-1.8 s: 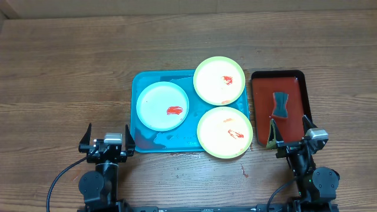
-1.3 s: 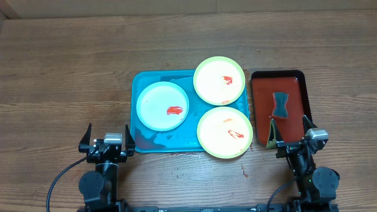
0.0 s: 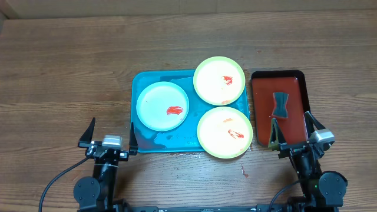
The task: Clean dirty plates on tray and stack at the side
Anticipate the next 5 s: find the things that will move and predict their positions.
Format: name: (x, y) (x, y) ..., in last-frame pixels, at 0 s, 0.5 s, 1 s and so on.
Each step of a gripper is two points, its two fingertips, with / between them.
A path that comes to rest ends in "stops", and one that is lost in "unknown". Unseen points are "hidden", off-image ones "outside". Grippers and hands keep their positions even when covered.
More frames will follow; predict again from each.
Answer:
robot's left gripper: (96, 119)/(131, 123) (96, 107)/(131, 113) (103, 89)/(133, 93) (131, 86)/(156, 90) (132, 98)/(147, 96) (137, 101)/(143, 100) (138, 107)/(142, 106) (141, 106)/(141, 106) stops
robot's right gripper: (273, 119)/(305, 112) (276, 117)/(310, 111) (273, 93)/(304, 92) (260, 89)/(287, 91) (258, 89)/(285, 91) (259, 89)/(285, 91) (259, 89)/(284, 91) (273, 95)/(296, 102) (286, 90)/(302, 95) (279, 103)/(290, 107) (282, 108)/(282, 109)

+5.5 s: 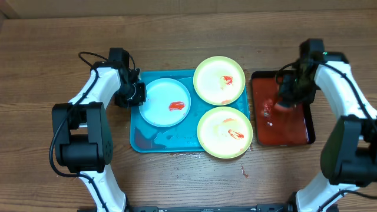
light blue plate: (165, 102) (165, 102) (166, 102) (166, 102) (166, 102) (169, 102) (171, 101) (175, 105) (171, 101) stops
red and dark green sponge: (284, 98) (234, 89) (183, 93) (175, 99) (169, 104) (168, 102) (167, 99) (172, 108) (182, 96) (175, 100) (164, 110)
robot's left gripper: (141, 104)/(142, 104) (141, 103)/(142, 103) (141, 103)/(142, 103) (143, 103)/(143, 102) (143, 103)/(144, 103) (146, 102)/(146, 102) (147, 102)/(147, 102) (152, 104)/(152, 104) (146, 103)/(146, 103) stops
robot's right gripper: (284, 97)/(284, 97) (223, 68)/(223, 68) (184, 95)/(184, 95) (181, 102)/(181, 102) (169, 105)/(169, 105) (191, 90)/(191, 90) (169, 97)/(169, 97) (169, 111)/(169, 111) (190, 94)/(190, 94) (171, 96)/(171, 96) (160, 116)/(160, 116)

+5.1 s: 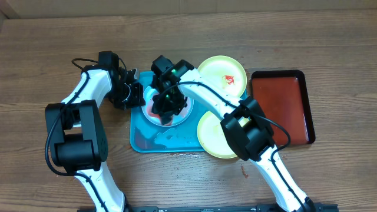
red and dark green sponge: (162, 112) (176, 93) (165, 94) (159, 103) (174, 101) (168, 105) (158, 106) (176, 95) (182, 98) (161, 108) (172, 101)
robot's right gripper: (165, 116)/(165, 116) (185, 91)/(185, 91) (166, 92)/(166, 92) (158, 106)/(158, 106) (183, 98)/(183, 98) (171, 106)/(171, 106) (154, 107)/(154, 107) (185, 91)/(185, 91) (186, 102)/(186, 102) (160, 109)/(160, 109) (172, 102)/(172, 102)

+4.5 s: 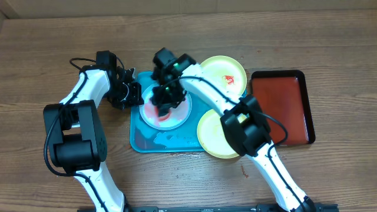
light blue plate: (166, 105) (168, 101) (167, 101) (167, 101) (167, 101) (166, 101) (160, 92) (156, 91) (152, 82) (147, 79) (146, 77)
red and dark green sponge: (161, 108) (172, 101) (216, 71) (256, 77) (296, 83) (292, 100) stops
robot's left gripper: (143, 103)/(143, 103) (144, 103)/(144, 103) (144, 103)/(144, 103) (144, 103)/(144, 103) (144, 104)/(144, 104) (143, 104)/(143, 104) (135, 94)/(135, 94) (131, 88)/(131, 88) (133, 81)/(133, 81) (131, 78)/(131, 78) (132, 75)/(133, 75)
robot's right gripper: (160, 109)/(160, 109) (172, 102)/(172, 102) (218, 70)/(218, 70) (266, 65)/(266, 65) (298, 82)/(298, 82) (292, 100)/(292, 100) stops

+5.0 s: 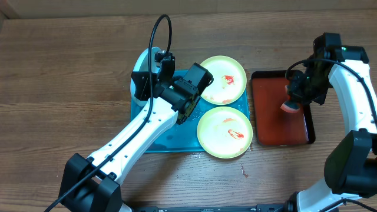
light blue plate: (146, 77) (147, 78) (146, 89) (98, 103) (92, 112) (99, 111) (101, 109) stops
yellow-green plate: (221, 80) (221, 80) (221, 80) (221, 80) (221, 80) (221, 80) (221, 80) (221, 80) (221, 80) (223, 80) (202, 82)
robot's left gripper: (132, 75)/(133, 75) (135, 77)/(135, 77) (128, 92)/(128, 92) (67, 112)/(67, 112) (73, 132)/(73, 132) (78, 137)/(84, 131) (111, 95)/(123, 90) (152, 71)/(163, 69) (192, 73)/(201, 72) (202, 78)/(202, 78) (180, 81)/(180, 81)

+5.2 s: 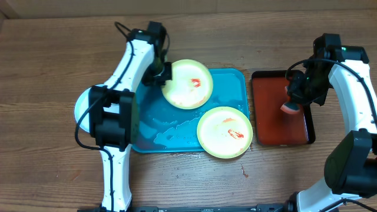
yellow-green plate: (187, 84) (171, 92) (174, 98) (175, 98) (176, 97) (175, 97) (175, 97) (176, 96) stops
red and dark green sponge: (292, 101) (292, 101) (275, 90) (219, 68) (196, 82) (188, 90) (180, 100) (181, 100) (188, 88) (178, 96) (185, 104)
robot's left gripper: (163, 87)/(163, 87) (147, 95)/(147, 95) (150, 101)/(150, 101) (151, 99)/(152, 99) (152, 98)/(152, 98) stops
robot's right gripper: (292, 101)/(292, 101) (292, 101)/(292, 101) (276, 90)/(276, 90) (220, 68)/(220, 68) (196, 83)/(196, 83) (188, 93)/(188, 93) (173, 102)/(173, 102) (192, 101)/(192, 101) (187, 83)/(187, 83) (174, 102)/(174, 102) (198, 104)/(198, 104)

